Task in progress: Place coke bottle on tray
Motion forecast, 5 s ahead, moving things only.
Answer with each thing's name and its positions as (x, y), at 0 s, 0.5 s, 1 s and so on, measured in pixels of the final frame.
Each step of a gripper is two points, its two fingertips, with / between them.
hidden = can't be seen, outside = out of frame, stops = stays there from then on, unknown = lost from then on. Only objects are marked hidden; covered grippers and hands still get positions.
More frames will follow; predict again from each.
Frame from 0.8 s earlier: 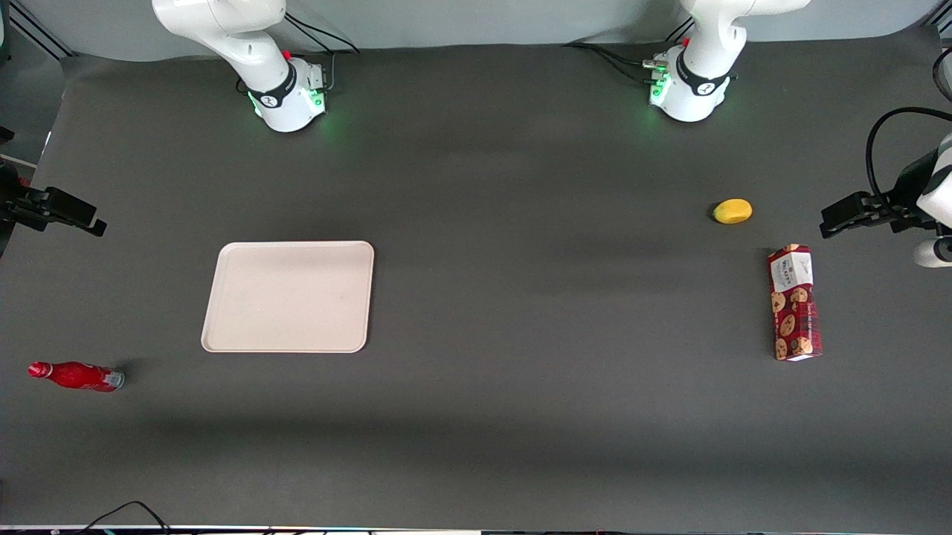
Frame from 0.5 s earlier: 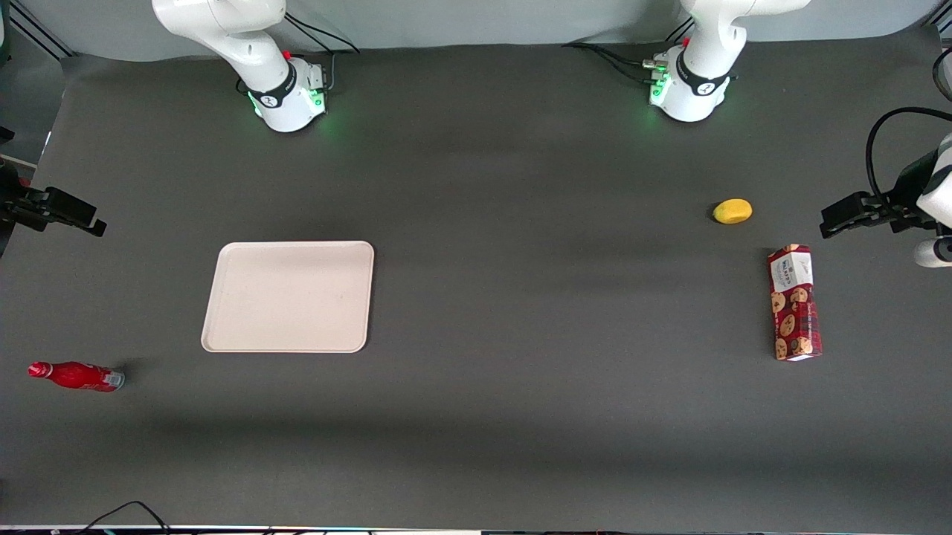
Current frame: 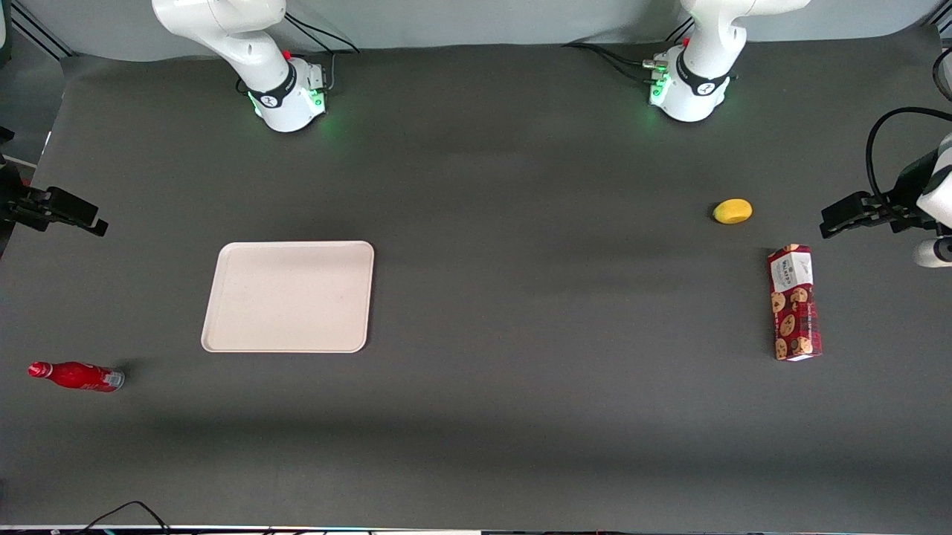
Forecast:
gripper: (50, 226)/(103, 230) (36, 224)/(89, 230) outside/(10, 249) outside/(6, 319) outside/(21, 353) (13, 343)/(43, 362) (23, 346)/(54, 365) (29, 351)/(61, 369) (31, 357)/(64, 375) (40, 360)/(71, 376) (49, 368)/(64, 376)

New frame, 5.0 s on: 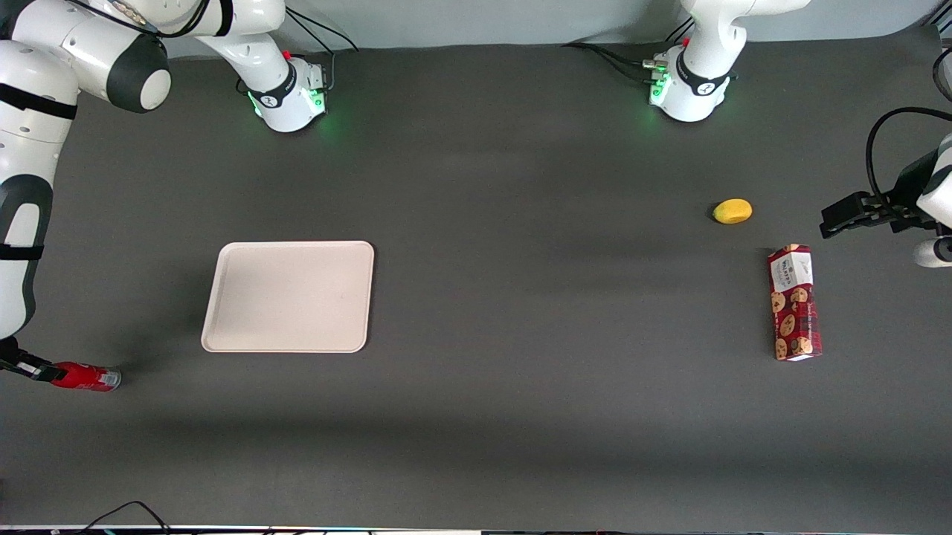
red coke bottle: (77, 376) (77, 382) (17, 339) (43, 312) (117, 300) (183, 299) (206, 300) stops
gripper: (49, 368)/(64, 376) (49, 373)/(64, 380) outside outside (81, 284)/(95, 292) (171, 286)/(183, 295) (186, 287)/(198, 295) (185, 292)/(199, 301) (150, 287)/(184, 307) (82, 247)/(122, 268) (51, 171)/(99, 178)

